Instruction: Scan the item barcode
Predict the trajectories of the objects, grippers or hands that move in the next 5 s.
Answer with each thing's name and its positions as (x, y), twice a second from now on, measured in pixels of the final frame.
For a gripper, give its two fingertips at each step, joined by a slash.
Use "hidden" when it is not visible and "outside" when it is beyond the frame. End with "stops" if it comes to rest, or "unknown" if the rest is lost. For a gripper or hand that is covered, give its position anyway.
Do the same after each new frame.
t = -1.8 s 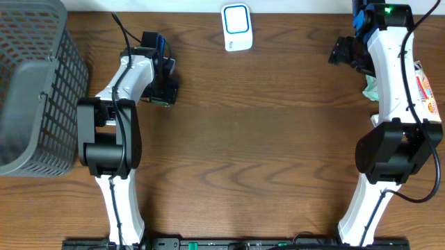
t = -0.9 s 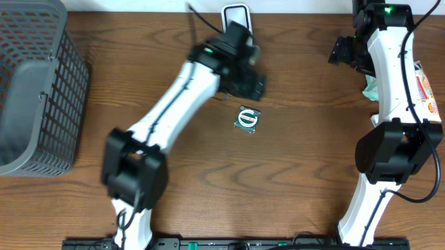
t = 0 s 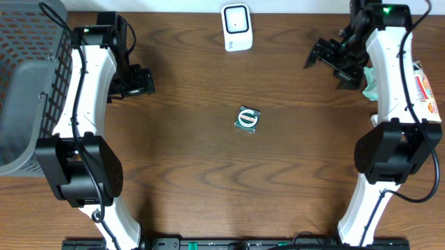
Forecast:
small dark green packet with round white label: (248, 119) (248, 119) (248, 120) (252, 117) (254, 115) (254, 115) (255, 116) (256, 116) (259, 117) (265, 118) (266, 119)
robot's right gripper: (303, 67)/(331, 86) (233, 122)/(262, 130) (233, 121)/(255, 128) (249, 115)/(262, 112) (250, 111)/(280, 105) (243, 113)/(267, 124) (246, 115)/(263, 116) (247, 105)/(275, 112) (250, 117)/(269, 121) (260, 115)/(276, 110) (257, 113)/(286, 109)

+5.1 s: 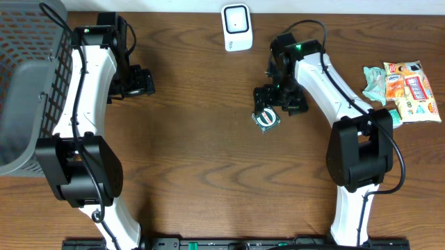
small dark green packet with round white label: (266, 119) (266, 119) (266, 121) (260, 122) (261, 122) (262, 122) (242, 121) (215, 120) (207, 119) (209, 121) (216, 130)
robot's right gripper: (256, 113)/(287, 115) (255, 102)/(279, 122) (256, 113)/(275, 131) (249, 118)/(262, 131) (257, 111)/(281, 130) (258, 116)/(273, 124) (243, 104)/(250, 115) (226, 98)/(248, 114) (189, 98)/(220, 94) (196, 120)/(218, 114) (205, 126)/(221, 121)

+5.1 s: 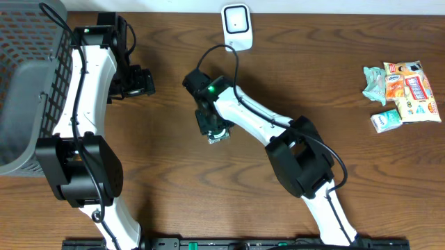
small dark green packet with round white label: (217, 132) (244, 96) (252, 79) (248, 75) (245, 78) (238, 89) hidden (236, 65) hidden hidden (235, 84)
robot's right gripper: (206, 129)/(221, 125) (232, 85)/(240, 96) (248, 63)/(251, 80) (243, 63)/(247, 81) (237, 65)/(242, 80) (231, 80)/(248, 81) (226, 28)/(250, 25) (225, 46)/(252, 40) (222, 60)/(248, 52) (221, 77)/(244, 64) (223, 86)/(246, 70)

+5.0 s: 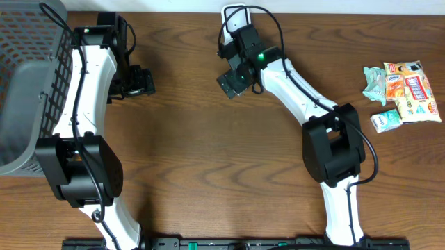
small dark green packet with round white label: (235, 84) (235, 85) (229, 83) (221, 79) (211, 80) (214, 78) (227, 73) (241, 92) (244, 97) (244, 97) hidden
robot's right gripper: (223, 86)/(246, 70) (225, 96)/(246, 78) (230, 90)/(242, 82) (227, 75)/(242, 72) (198, 80)/(208, 88) (212, 81)/(223, 91) (222, 74)/(233, 83) (234, 86)/(262, 88) (222, 93)/(248, 79) (231, 101)/(252, 89) (236, 95)/(249, 89)

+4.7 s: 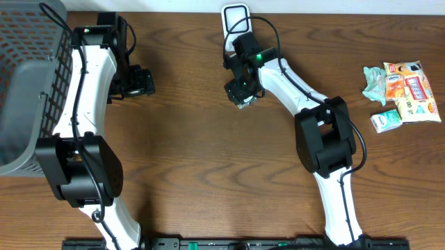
small dark green packet with round white label: (244, 97) hidden hidden (229, 52) (228, 55) hidden hidden hidden hidden hidden hidden
robot's right gripper: (231, 98)/(249, 88) (233, 83)/(247, 77) outside outside (219, 21)/(237, 15) (211, 45)/(234, 38) (215, 58)/(241, 56) (219, 60)/(234, 59) (231, 82)/(248, 79) (226, 79)/(252, 75) (235, 84)/(248, 82)

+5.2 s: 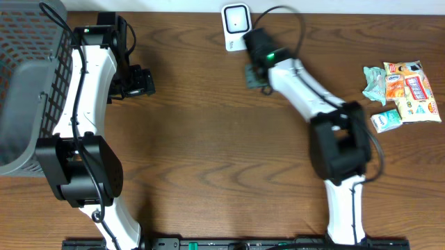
small dark green packet with round white label: hidden (396, 95) (397, 98) (397, 102) (398, 105) stops
robot's right gripper: (254, 77)/(269, 76) (369, 71)/(389, 74) (383, 82)/(418, 96) (355, 77)/(396, 91) (324, 139)/(362, 149) (318, 123)/(356, 128) (312, 141)/(348, 136) (311, 142)/(347, 137) (313, 144)/(350, 139) (317, 143)/(355, 140) (317, 143)/(355, 140)

